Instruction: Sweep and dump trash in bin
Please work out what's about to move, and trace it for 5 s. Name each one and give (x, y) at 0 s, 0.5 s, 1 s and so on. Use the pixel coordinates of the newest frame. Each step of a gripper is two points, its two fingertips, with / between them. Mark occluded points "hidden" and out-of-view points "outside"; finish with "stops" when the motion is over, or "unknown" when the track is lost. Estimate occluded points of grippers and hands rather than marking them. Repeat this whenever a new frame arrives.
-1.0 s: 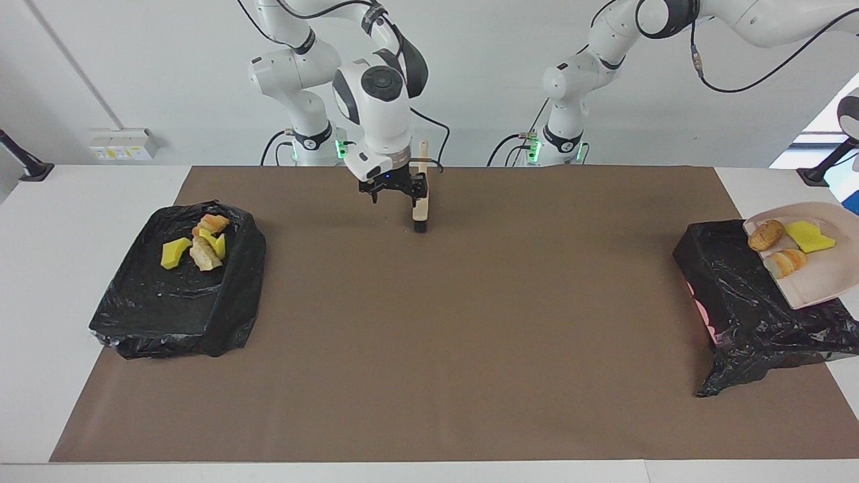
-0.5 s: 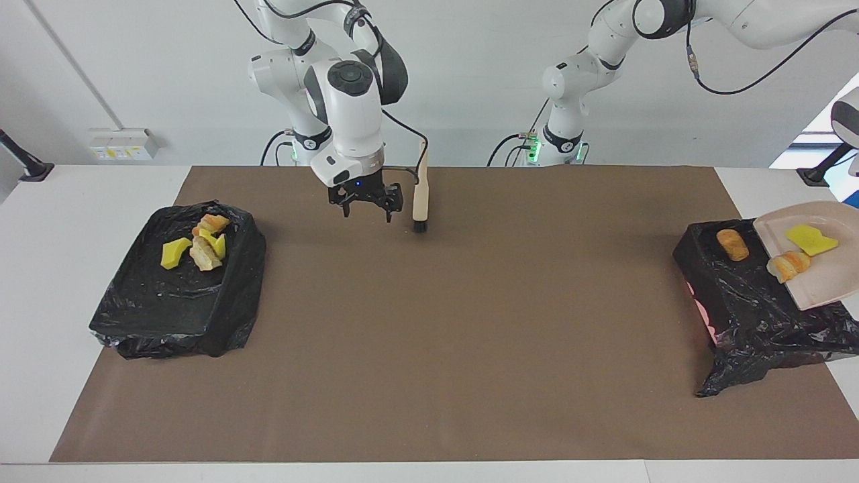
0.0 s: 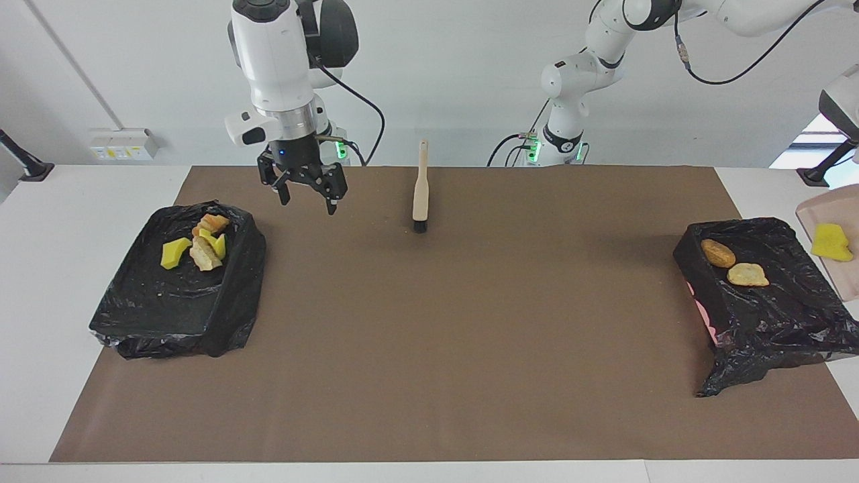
beige dustpan: (852, 239) (846, 241) (835, 246) (797, 263) (729, 280) (648, 300) (563, 322) (514, 328) (460, 326) (445, 330) (431, 333)
yellow sponge piece: (831, 241) (807, 253) (786, 258) hidden (778, 259) stops
robot's left gripper: outside outside outside outside (805, 230)/(820, 240) (701, 245)/(715, 254) (593, 260)/(607, 267) (501, 265)/(514, 268) (463, 264)/(476, 266) (433, 274)/(446, 276) (430, 275)/(443, 276)
robot's right gripper: (285, 202)/(328, 211) (241, 184)/(286, 194) (177, 162)/(226, 169) (175, 152)/(224, 157) (178, 149)/(226, 153) (174, 147)/(222, 152) (179, 148)/(228, 152) (173, 148)/(220, 152) (176, 148)/(224, 152) (179, 148)/(227, 152) (189, 149)/(236, 150)

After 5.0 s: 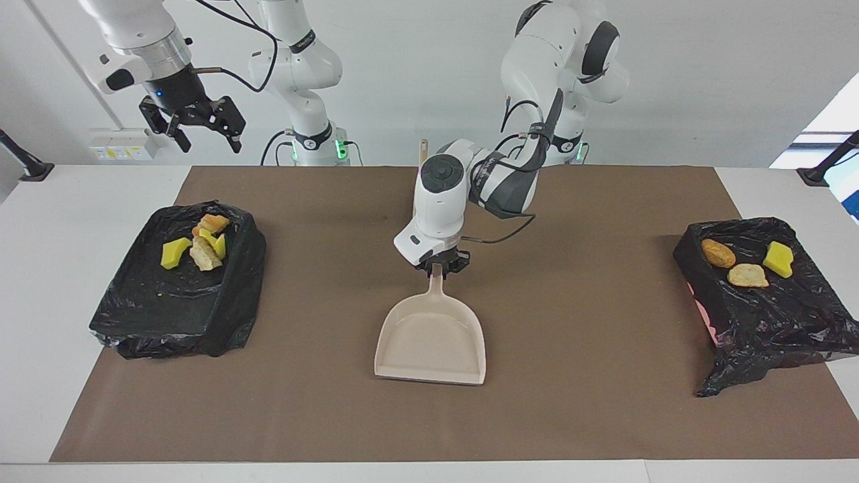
robot's left gripper: (430, 275)/(443, 276) (430, 278)/(442, 279) (423, 278)/(449, 280) (431, 267)/(471, 270) (506, 233)/(551, 239) (600, 190)/(649, 198) (642, 154)/(693, 162) (657, 155)/(708, 161) (676, 155)/(727, 160) stops

